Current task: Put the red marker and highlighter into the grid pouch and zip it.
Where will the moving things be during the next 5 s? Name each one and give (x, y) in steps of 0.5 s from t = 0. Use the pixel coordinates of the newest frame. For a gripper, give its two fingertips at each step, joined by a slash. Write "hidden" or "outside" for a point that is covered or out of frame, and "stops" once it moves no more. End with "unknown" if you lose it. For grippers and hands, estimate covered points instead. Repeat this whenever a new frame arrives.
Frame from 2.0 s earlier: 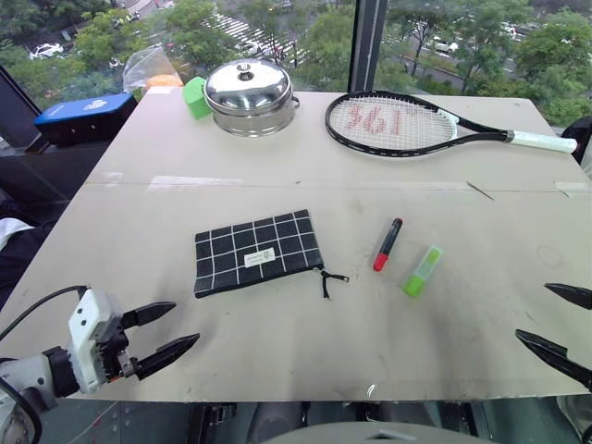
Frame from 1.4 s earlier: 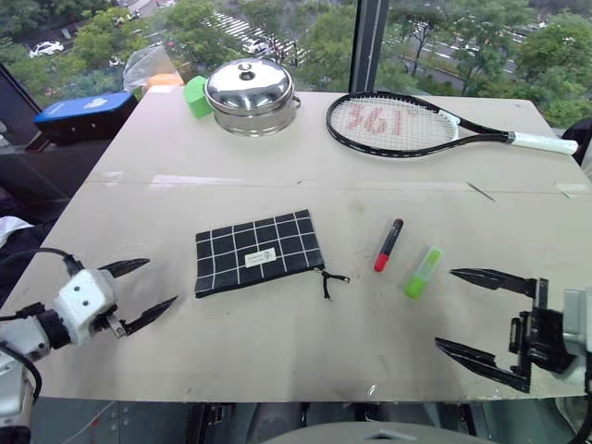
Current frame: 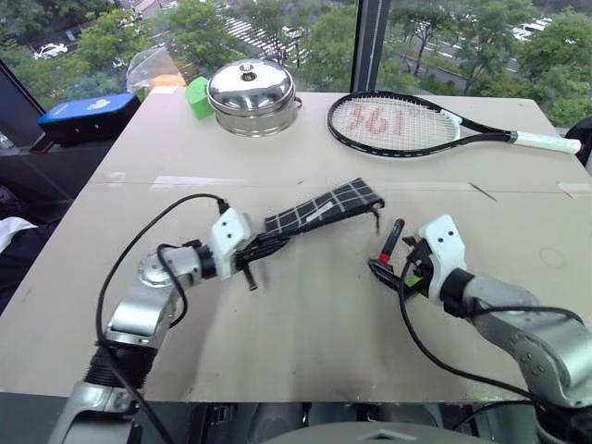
black grid pouch: (324, 208) (352, 207) (357, 209) (360, 207) (366, 213) (375, 221) (388, 231) (400, 231) (407, 233) (395, 225) (382, 213)
left gripper: (287, 234)/(290, 239) (317, 228)/(320, 233) (321, 227)/(325, 231) (325, 221)/(329, 226) (335, 228)/(338, 233) (343, 238)/(346, 243) (352, 243)/(355, 249) (358, 241)/(361, 247) (361, 237)/(364, 242) (358, 233)/(362, 239) (357, 230)/(360, 235)
right gripper: (402, 239)/(368, 262) (405, 212)/(378, 231) (408, 206)/(390, 217) (401, 211)/(392, 217) (387, 221)/(381, 226) (379, 231)/(375, 237) (371, 246)/(368, 252) (339, 262)/(336, 268) (363, 254)/(353, 276) (404, 236)/(392, 246) (398, 214)/(392, 219)

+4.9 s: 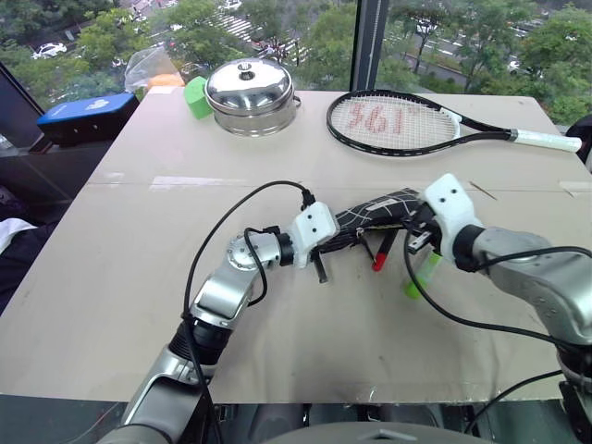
black grid pouch: (382, 213) (384, 213) (384, 214) (363, 204) (347, 184) (345, 186) (350, 189) (362, 196) (364, 201) (361, 201) (358, 201)
red-capped marker: (388, 245) (388, 245) (384, 244) (378, 243) (379, 241) hidden (399, 199) hidden hidden hidden hidden
left gripper: (357, 230)/(361, 236) (356, 226)/(359, 232) (351, 223)/(354, 229) (333, 214)/(336, 220) (317, 192)/(321, 198) (315, 191)/(319, 196) (317, 197)/(321, 203) (329, 205)/(333, 211) (331, 209)/(334, 215) (325, 210)/(329, 215) (325, 212)/(329, 217)
right gripper: (402, 216)/(396, 220) (382, 210)/(376, 216) (359, 212)/(354, 225) (374, 200)/(357, 225) (391, 225)/(363, 239) (380, 234)/(369, 240) (384, 206)/(379, 211) (357, 200)/(355, 208) (386, 213)/(369, 229) (428, 245)/(403, 258) (426, 262)/(410, 268)

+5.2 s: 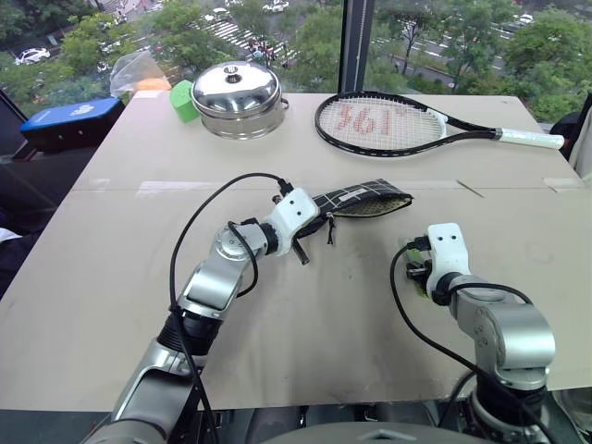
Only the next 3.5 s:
black grid pouch: (357, 201) (363, 203) (374, 218) (375, 209) (372, 207) (372, 206) (371, 209) (369, 228)
green highlighter: (416, 267) (399, 229) hidden hidden hidden hidden hidden hidden
left gripper: (326, 213)/(329, 218) (331, 216)/(335, 222) (350, 230)/(353, 236) (343, 220)/(347, 226) (341, 218)/(344, 223) (337, 215)/(341, 220) (333, 218)/(338, 224) (308, 237)/(323, 263)
right gripper: (421, 262)/(410, 267) (394, 223)/(389, 232) (356, 207)/(352, 222) (388, 222)/(370, 252) (393, 230)/(379, 253) (415, 223)/(407, 238) (436, 221)/(431, 230) (462, 246)/(438, 266)

